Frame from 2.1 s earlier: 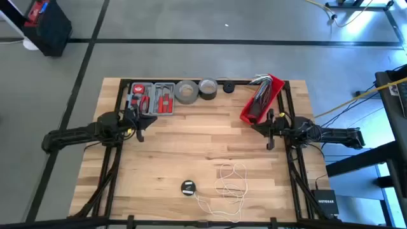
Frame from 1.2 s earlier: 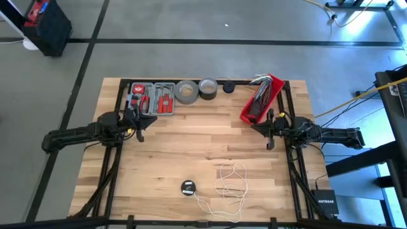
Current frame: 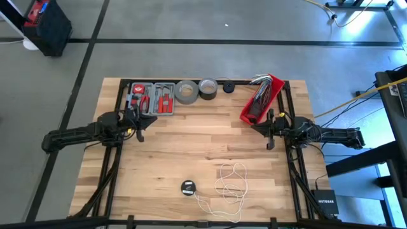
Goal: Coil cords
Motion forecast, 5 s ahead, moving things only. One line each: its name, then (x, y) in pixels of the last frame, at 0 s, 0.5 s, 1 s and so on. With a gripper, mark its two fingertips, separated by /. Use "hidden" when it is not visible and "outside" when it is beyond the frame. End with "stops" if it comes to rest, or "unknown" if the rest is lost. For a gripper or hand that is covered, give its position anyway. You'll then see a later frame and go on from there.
robot's left gripper: (158, 119)/(158, 119) (158, 119)/(158, 119) (158, 119)/(158, 119) (158, 119)/(158, 119) (158, 119)/(158, 119) (158, 119)/(158, 119) (158, 119)/(158, 119) (158, 119)/(158, 119) (157, 117)/(157, 117) (155, 114)/(155, 115) (173, 133)/(173, 134)
robot's right gripper: (251, 127)/(251, 126) (251, 127)/(251, 126) (251, 127)/(251, 126) (251, 127)/(251, 126) (251, 123)/(251, 123) (254, 128)/(253, 127) (257, 116)/(257, 116) (252, 127)/(252, 126) (252, 122)/(252, 121) (237, 124)/(237, 122) (214, 149)/(213, 142)

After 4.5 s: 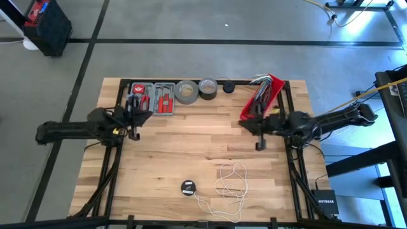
black cord spool: (188, 188) (188, 188) (188, 188) (188, 188) (188, 188) (189, 183) (190, 177) (196, 152) (197, 143) stops
white cord: (226, 193) (226, 193) (226, 193) (226, 193) (226, 193) (226, 192) (226, 192) (227, 184) stops
robot's left gripper: (155, 114)/(155, 115) (173, 133)/(173, 134) (176, 134)/(176, 135) (176, 134)/(176, 134) (176, 133)/(176, 134) (176, 133)/(176, 133) (176, 133)/(176, 133) (178, 133)/(178, 133) (188, 138)/(188, 139) (192, 133)/(192, 138) (195, 136)/(195, 141)
robot's right gripper: (237, 124)/(237, 122) (214, 149)/(213, 142) (204, 176)/(201, 171) (198, 184)/(194, 182) (198, 186)/(194, 183) (195, 189)/(192, 187) (194, 179)/(194, 179) (201, 149)/(201, 149) (201, 141)/(201, 141) stops

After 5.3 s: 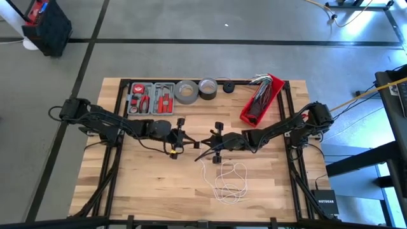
black cord spool: (196, 145) (193, 137) (190, 128) (190, 128) (191, 128) (194, 127) (199, 125) (199, 123) (200, 125) stops
white cord: (227, 181) (227, 179) (227, 177) (227, 177) (228, 177) (228, 176) (228, 175) (226, 174) (226, 172) stops
robot's left gripper: (195, 143)/(195, 144) (192, 135)/(192, 135) (187, 125)/(187, 125) (187, 125)/(187, 125) (187, 125)/(187, 125) (189, 125)/(189, 125) (195, 121)/(195, 121) (195, 120)/(195, 120) (196, 122)/(196, 122) (196, 121)/(196, 121) (196, 125)/(196, 125)
robot's right gripper: (202, 141)/(202, 141) (208, 138)/(209, 134) (202, 152)/(203, 146) (202, 148)/(203, 143) (204, 148)/(205, 146) (204, 139)/(204, 138) (194, 141)/(194, 140) (190, 140)/(190, 140) (191, 134)/(191, 134) (189, 132)/(189, 132) (206, 127)/(206, 127)

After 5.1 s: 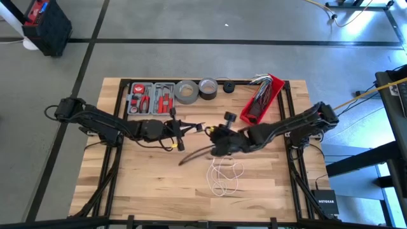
black cord spool: (199, 127) (200, 140) (201, 140) (201, 139) (201, 138) (201, 138) (201, 138) (198, 135) (184, 120) (169, 111) (164, 109)
white cord: (224, 170) (222, 174) (221, 174) (221, 174) (221, 174) (221, 174) (221, 174) (221, 171) (218, 156) (208, 151) (203, 149)
robot's left gripper: (196, 126)/(196, 126) (197, 136)/(197, 136) (197, 136)/(197, 136) (198, 136)/(198, 136) (198, 134)/(198, 134) (198, 134)/(198, 135) (198, 134)/(198, 135) (196, 130)/(196, 130) (178, 117)/(178, 117) (156, 104)/(156, 104) (163, 110)/(163, 110)
robot's right gripper: (211, 129)/(212, 129) (215, 137)/(215, 137) (214, 141)/(214, 140) (215, 153)/(218, 147) (208, 156)/(210, 151) (213, 158)/(214, 153) (206, 157)/(206, 152) (212, 157)/(212, 157) (244, 155)/(244, 154) (259, 165)/(259, 165) (215, 161)/(216, 155)

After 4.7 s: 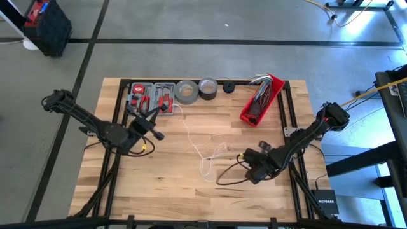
robot's right gripper: (248, 160)/(249, 159) (203, 160)/(204, 152) (195, 152)/(196, 147) (192, 154)/(193, 149) (194, 153)/(195, 149) (198, 148)/(198, 148) (204, 149)/(204, 149) (224, 143)/(224, 143) (214, 143)/(216, 138) (201, 140)/(204, 135) (198, 141)/(200, 136)

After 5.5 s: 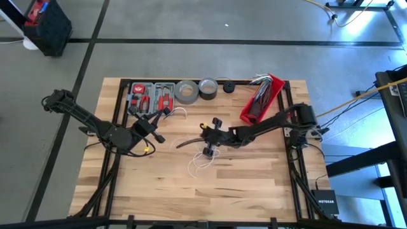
black cord spool: (166, 111) (164, 109) (160, 107) (160, 107) (164, 111) (170, 118) (176, 125) (176, 125) (176, 127) (180, 132) (184, 135)
white cord: (198, 147) (209, 141) (236, 124) (245, 114) (233, 130) (223, 144) (219, 149) (221, 152) stops
robot's left gripper: (162, 110)/(162, 110) (160, 108)/(160, 108) (157, 106)/(157, 106) (157, 107)/(157, 107) (157, 108)/(157, 108) (170, 119)/(170, 119) (172, 123)/(172, 123) (172, 123)/(172, 123) (172, 123)/(172, 123) (173, 136)/(173, 136) (185, 128)/(185, 128)
robot's right gripper: (200, 136)/(201, 136) (234, 130)/(234, 130) (275, 106)/(275, 105) (292, 81)/(292, 81) (277, 102)/(283, 94) (244, 140)/(250, 130) (198, 148)/(201, 138) (191, 147)/(193, 138) (191, 144)/(192, 141) (196, 131)/(196, 130) (187, 138)/(187, 138)

